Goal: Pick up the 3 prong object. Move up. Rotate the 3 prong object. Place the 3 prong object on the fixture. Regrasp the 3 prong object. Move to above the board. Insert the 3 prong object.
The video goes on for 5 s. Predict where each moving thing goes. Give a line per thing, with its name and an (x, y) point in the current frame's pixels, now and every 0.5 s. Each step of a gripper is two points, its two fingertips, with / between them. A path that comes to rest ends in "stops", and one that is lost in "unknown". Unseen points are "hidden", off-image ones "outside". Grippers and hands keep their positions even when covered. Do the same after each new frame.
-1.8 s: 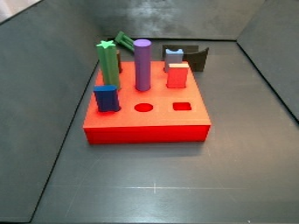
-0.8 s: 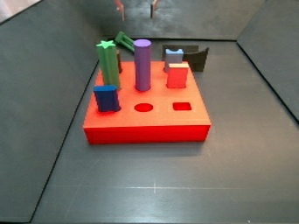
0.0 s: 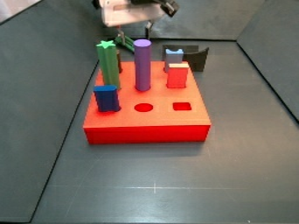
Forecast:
green three-prong object: (128, 43) (128, 43) (129, 41) (129, 39) (129, 37) (130, 29) (131, 22) (133, 21) (134, 22) (135, 23) (136, 24)
gripper: (147, 40)/(126, 45) (145, 47)/(124, 52) (138, 49)/(129, 51) (137, 49)/(128, 51) (137, 49)/(128, 51) (136, 36)/(127, 38) (140, 28)/(129, 30) (140, 30)/(128, 30) (140, 31)/(128, 30) (139, 31)/(129, 29) (138, 32)/(131, 29)

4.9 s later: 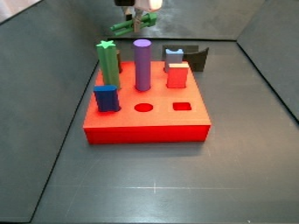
green three-prong object: (135, 24) (136, 24) (136, 24) (136, 25) (136, 26) (136, 26) (135, 27) (133, 28) (131, 38) (134, 48) (135, 51)
gripper: (138, 32)/(130, 29) (136, 32)/(132, 28) (134, 33)/(134, 28) (132, 32)/(136, 28) (130, 32)/(138, 29) (129, 32)/(139, 29) (128, 31)/(140, 30) (128, 30)/(140, 30) (128, 42)/(140, 42) (129, 55)/(140, 55) (123, 50)/(147, 49)

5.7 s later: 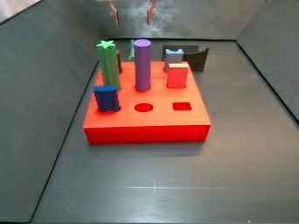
gripper: (121, 27)/(148, 26) (121, 29)/(146, 25) (123, 31)/(144, 24) (127, 32)/(140, 23) (131, 32)/(136, 23) (136, 32)/(132, 23) (140, 31)/(127, 23) (144, 30)/(124, 25) (146, 28)/(121, 26) (147, 27)/(120, 27) (146, 38)/(120, 38)

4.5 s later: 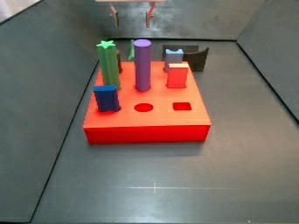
green three-prong object: (135, 51) (135, 51) (135, 51) (133, 50) (132, 43) (131, 27) (130, 8) (138, 8) (146, 8) (159, 14) (176, 7)
gripper: (147, 27)/(120, 27) (146, 38)/(120, 38) (146, 52)/(122, 51) (140, 57)/(129, 57) (140, 45)/(129, 45) (140, 30)/(128, 31) (140, 11)/(127, 11) (142, 4)/(128, 4) (156, 13)/(142, 13) (169, 18)/(155, 19) (182, 11)/(168, 12)

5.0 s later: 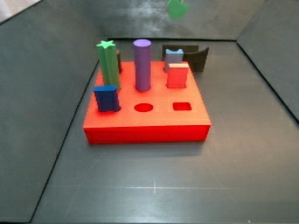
green three-prong object: (176, 7) (184, 3) (188, 2) (188, 15) (188, 36) (188, 47) stops
gripper: (182, 11)/(168, 12) (197, 6)/(183, 8) (198, 6)/(184, 7) (195, 26)/(181, 25) (192, 51)/(180, 50) (193, 53)/(181, 53) (203, 48)/(174, 46) (209, 23)/(178, 22) outside outside outside

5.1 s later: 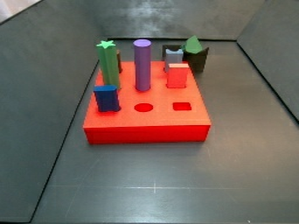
green three-prong object: (189, 48) (189, 48) (189, 48) (189, 48) (189, 48) (189, 48) (189, 48) hidden hidden hidden (193, 9)
gripper: outside outside outside outside outside (210, 3)/(176, 1) (204, 29)/(173, 28) (202, 47)/(173, 47) (202, 54)/(173, 54) (196, 46)/(182, 45) (198, 26)/(183, 23)

